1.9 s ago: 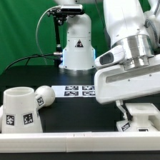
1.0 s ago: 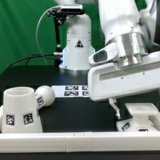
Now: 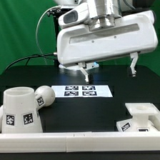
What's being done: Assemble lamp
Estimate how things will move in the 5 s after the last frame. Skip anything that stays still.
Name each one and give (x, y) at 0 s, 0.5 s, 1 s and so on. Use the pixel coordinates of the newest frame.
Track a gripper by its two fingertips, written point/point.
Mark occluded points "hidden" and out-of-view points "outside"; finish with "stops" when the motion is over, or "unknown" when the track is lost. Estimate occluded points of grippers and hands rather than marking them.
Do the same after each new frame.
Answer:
white lamp bulb: (42, 98) (42, 98) (42, 98) (42, 98) (42, 98) (42, 98) (42, 98) (42, 98) (42, 98) (40, 97) (39, 96)
gripper: (92, 81)/(126, 76) (94, 77)/(129, 71) (65, 74)/(95, 70) (61, 75)/(93, 72) (28, 82)/(53, 81) (29, 82)/(49, 81) (46, 87)/(49, 83) (50, 86)/(40, 83) (57, 93)/(38, 89) (51, 91)/(27, 87) (52, 100)/(29, 96)

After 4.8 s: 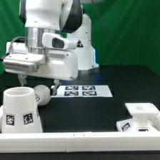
white lamp bulb: (38, 96) (41, 96) (43, 96) (49, 95) (58, 92) (68, 90) (74, 90) (76, 94) (78, 97) stops
gripper: (50, 96)/(27, 92) (52, 105)/(30, 101) (47, 105)/(34, 102) (49, 101)/(39, 97) (71, 93)/(70, 89) (68, 95)/(72, 90) (64, 96)/(77, 93) (65, 97)/(80, 94) (70, 100)/(85, 98) (69, 100)/(86, 98) (66, 100)/(89, 97)

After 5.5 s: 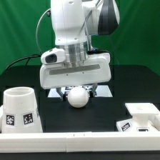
white lamp bulb: (78, 97) (80, 97) (83, 97) (88, 96) (93, 96) (93, 96) (92, 96) (90, 96) (89, 96) (89, 95) (91, 94)
gripper: (66, 100)/(89, 97) (67, 93)/(91, 89) (72, 93)/(96, 87) (75, 89)/(99, 86) (78, 92)/(103, 89) (76, 93)/(101, 90) (76, 94)/(101, 90) (74, 97)/(99, 93) (71, 98)/(96, 94) (77, 98)/(101, 94) (79, 98)/(99, 94)

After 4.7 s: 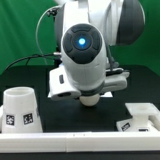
white lamp bulb: (90, 95) (92, 93) (108, 72) (116, 67) (118, 64) (124, 63) (134, 65) (136, 70) (141, 75) (142, 81) (143, 84)
gripper: (79, 98)/(99, 94) (83, 94)/(103, 90) (97, 73)/(120, 67) (101, 72)/(124, 67) (107, 62)/(133, 57) (106, 54)/(135, 49) (121, 57)/(149, 52) (121, 64)/(150, 59) (127, 70)/(155, 65) (130, 75)/(158, 70) (129, 79)/(157, 74)

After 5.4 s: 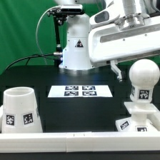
white lamp bulb: (144, 85) (143, 88) (144, 88) (142, 88) (142, 88) (142, 88) (140, 89) (140, 89) (142, 89) (144, 90) (143, 90)
gripper: (126, 79)/(159, 73) (131, 78)/outside (123, 82)/(156, 75) (124, 82)/(156, 74) (131, 78)/outside (125, 79)/(159, 75) (123, 81)/(158, 78) (126, 80)/(155, 79) (132, 78)/(155, 82) (135, 79)/(153, 83) (130, 81)/outside

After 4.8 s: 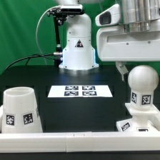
gripper: (130, 81)/outside (126, 83)/outside (132, 84)/(157, 82) (130, 84)/(159, 83) (133, 82)/(157, 86) (128, 82)/(159, 85) (127, 85)/outside (138, 86)/(159, 80) (140, 87)/(151, 81) (138, 86)/(155, 82) (128, 85)/(157, 83)

